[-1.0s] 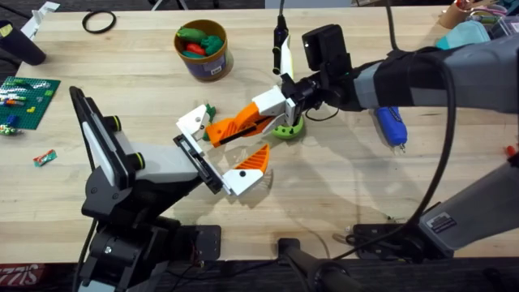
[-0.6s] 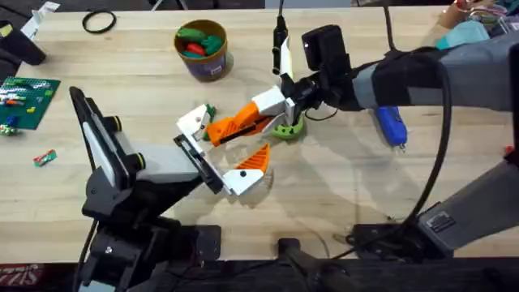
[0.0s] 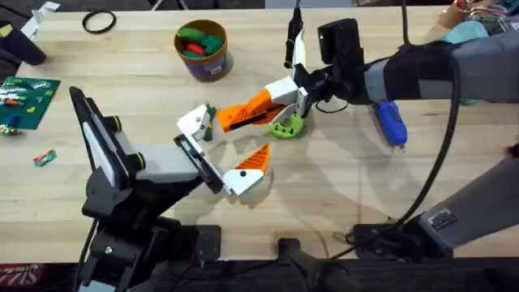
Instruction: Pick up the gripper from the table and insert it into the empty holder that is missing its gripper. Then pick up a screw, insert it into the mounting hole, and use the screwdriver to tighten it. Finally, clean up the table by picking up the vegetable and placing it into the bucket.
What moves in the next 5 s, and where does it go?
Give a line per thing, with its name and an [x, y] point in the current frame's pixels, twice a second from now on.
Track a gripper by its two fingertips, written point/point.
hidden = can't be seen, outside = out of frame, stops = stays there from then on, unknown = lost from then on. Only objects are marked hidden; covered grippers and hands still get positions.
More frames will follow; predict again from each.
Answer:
orange gripper finger: [236, 116] [221, 122] [217, 119] [211, 119] [208, 118] [207, 117] [208, 117] [209, 117] [209, 118] [206, 117] [204, 116]
right gripper: [225, 131]/[230, 131] [212, 138]/[217, 139] [206, 134]/[212, 135] [198, 136]/[205, 137] [193, 136]/[200, 136] stops

